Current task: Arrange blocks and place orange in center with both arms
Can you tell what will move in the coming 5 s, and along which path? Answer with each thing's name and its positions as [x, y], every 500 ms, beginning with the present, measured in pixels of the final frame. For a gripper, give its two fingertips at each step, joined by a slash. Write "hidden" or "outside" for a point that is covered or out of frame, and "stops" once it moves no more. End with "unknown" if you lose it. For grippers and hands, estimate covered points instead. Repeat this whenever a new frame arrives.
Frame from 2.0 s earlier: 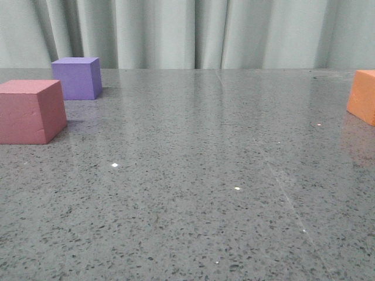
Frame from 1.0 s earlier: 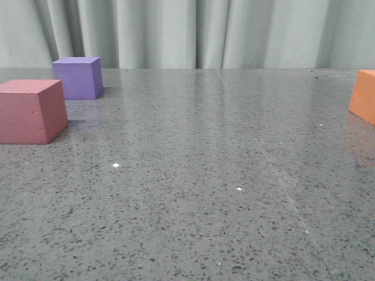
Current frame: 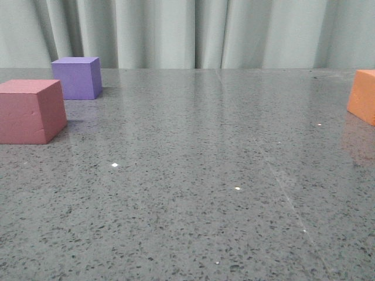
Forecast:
orange block: [366, 97] [366, 97] [366, 97] [366, 97] [366, 97] [365, 97] [364, 98] [313, 55] [231, 38] [185, 69] [175, 88]
robot's right gripper: outside outside outside [365, 46]/outside [364, 55]/outside [356, 82]/outside [360, 92]/outside [301, 24]/[335, 29] [183, 38]/[215, 47] [160, 65]/[192, 70] [162, 81]/[199, 85]

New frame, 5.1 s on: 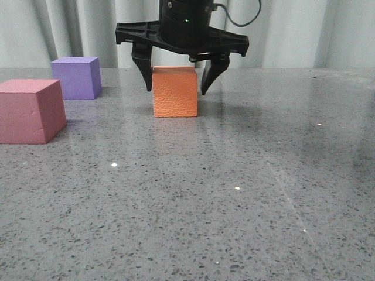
robot's right gripper: [160, 81]/[200, 85] outside/[204, 1] outside outside outside outside outside outside outside outside outside

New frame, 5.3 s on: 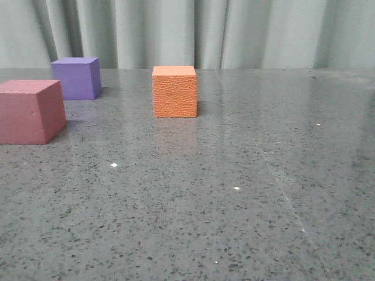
orange block: [175, 91] [175, 91] [175, 91] [175, 91] [175, 91] [175, 91] [175, 91] [175, 91] [175, 91] [172, 88] [122, 5]
robot's left gripper: outside outside outside outside outside [139, 8]/outside [164, 35]/[210, 30] [148, 44]/[194, 39] [155, 80]/[198, 77] [164, 74]/[189, 74] outside

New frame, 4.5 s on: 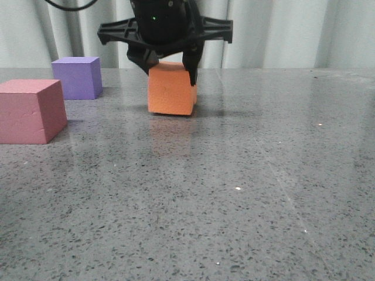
orange block: [172, 88] [122, 5] [53, 41] [55, 60] [56, 79] [57, 90] stops
robot's left gripper: [164, 74]/[189, 74] outside [46, 29]/[72, 29] [35, 55]/[61, 53] [48, 79]/[72, 78] [48, 87]/[92, 84] [17, 12]/[68, 5] outside outside outside outside

